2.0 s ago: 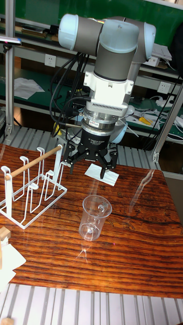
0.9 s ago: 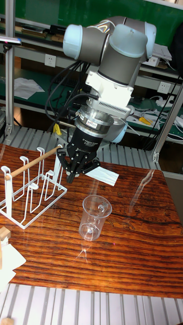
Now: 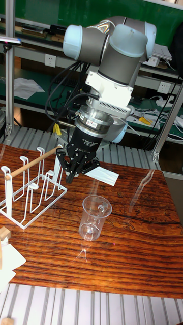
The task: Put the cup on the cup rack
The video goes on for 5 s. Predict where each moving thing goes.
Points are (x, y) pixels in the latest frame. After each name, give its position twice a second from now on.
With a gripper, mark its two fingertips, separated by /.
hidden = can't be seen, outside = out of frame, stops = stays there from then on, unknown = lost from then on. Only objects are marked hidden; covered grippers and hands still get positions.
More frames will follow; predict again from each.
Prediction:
black two-finger gripper: (67, 182)/(70, 183) (67, 182)/(70, 183) (67, 182)/(70, 183) (68, 182)/(70, 183) (70, 182)/(73, 183) (77, 181)/(79, 182) (87, 181)/(89, 182) (99, 183)/(101, 183) (106, 186)/(108, 186) (112, 188)/(114, 189) (114, 191)/(116, 191)

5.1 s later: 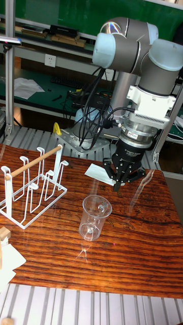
black two-finger gripper: (114, 191)/(117, 192) (114, 191)/(116, 192) (113, 191)/(115, 191) (116, 188)/(118, 189) (119, 184)/(121, 186) (123, 181)/(125, 182) (125, 183)/(127, 184) (127, 187)/(129, 188) (129, 190)/(131, 192) (131, 194)/(133, 195) (130, 195)/(132, 196)

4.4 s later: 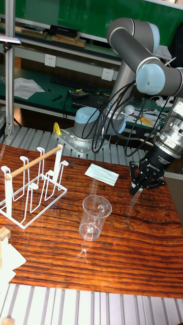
black two-finger gripper: (131, 194)/(133, 195) (130, 195)/(133, 196) (130, 195)/(132, 196) (135, 197)/(137, 198) (138, 199)/(141, 200) (142, 197)/(144, 198) (141, 197)/(143, 198) (137, 199)/(139, 200) (133, 201)/(135, 202) (133, 202)/(135, 203) (136, 203)/(138, 204)

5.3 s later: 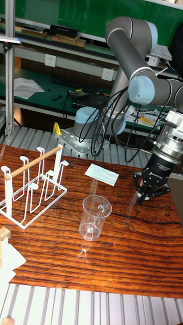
black two-finger gripper: (138, 204)/(140, 205) (136, 203)/(138, 204) (134, 203)/(136, 204) (133, 202)/(135, 203) (132, 204)/(133, 204) (131, 206)/(132, 205) (131, 206)/(131, 206) (131, 206)/(131, 205) (130, 205)/(130, 205) (128, 204)/(128, 203) (127, 203)/(127, 202)

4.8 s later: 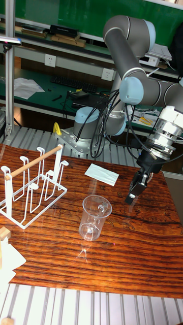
black two-finger gripper: (128, 204)/(127, 203) (126, 202)/(125, 201) (125, 200)/(124, 199) (125, 200)/(123, 199) (125, 200)/(124, 199) (126, 200)/(124, 199) (126, 200)/(124, 199) (126, 201)/(123, 198) (127, 203)/(122, 197) (128, 205)/(121, 197) (127, 205)/(120, 197)

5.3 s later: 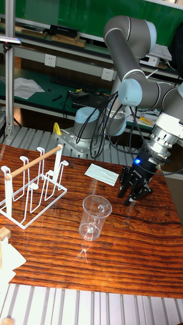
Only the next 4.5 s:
black two-finger gripper: (126, 206)/(119, 197) (124, 205)/(117, 196) (121, 203)/(115, 195) (118, 203)/(112, 195) (116, 204)/(110, 195) (114, 207)/(108, 199) (113, 208)/(107, 200) (111, 210)/(106, 201) (110, 211)/(105, 201) (110, 212)/(106, 202)

